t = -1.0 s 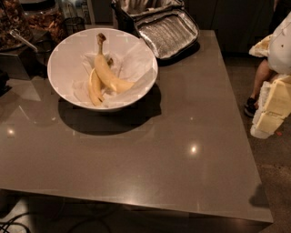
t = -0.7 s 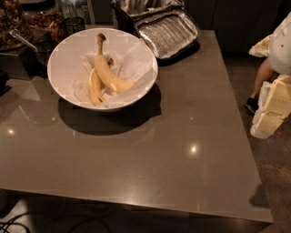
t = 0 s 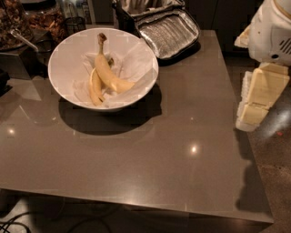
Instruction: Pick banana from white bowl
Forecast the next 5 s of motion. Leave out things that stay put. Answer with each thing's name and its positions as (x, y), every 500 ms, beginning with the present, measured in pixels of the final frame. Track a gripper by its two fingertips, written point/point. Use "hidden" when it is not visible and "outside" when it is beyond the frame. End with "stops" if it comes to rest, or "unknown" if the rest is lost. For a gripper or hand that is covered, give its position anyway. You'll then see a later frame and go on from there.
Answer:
robot gripper with cream fingers: (245, 128)/(236, 44) (228, 121)/(218, 38) (208, 115)/(202, 36) (183, 109)/(181, 33) (177, 107)/(175, 32) (166, 100)/(165, 28) (139, 85)/(141, 21) (120, 75)/(126, 20) (113, 74)/(122, 26) (113, 71)/(126, 38) (112, 74)/(126, 48)

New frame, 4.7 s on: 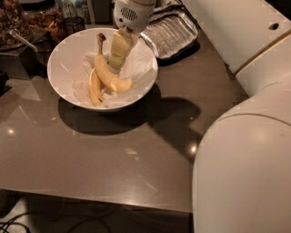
yellow banana with long stem: (109, 74) (109, 74) (109, 74) (109, 74) (109, 74) (108, 75) (108, 74) (108, 74) (107, 69) (105, 64) (104, 61)
robot gripper with cream fingers: (114, 71)/(127, 42) (110, 76)/(126, 52) (109, 80)/(125, 62) (110, 84)/(124, 71) (110, 90)/(123, 78) (112, 92)/(124, 80) (115, 90)/(122, 80) (115, 88)/(121, 78) (115, 82)/(121, 72) (116, 76)/(122, 65) (116, 74)/(122, 62)

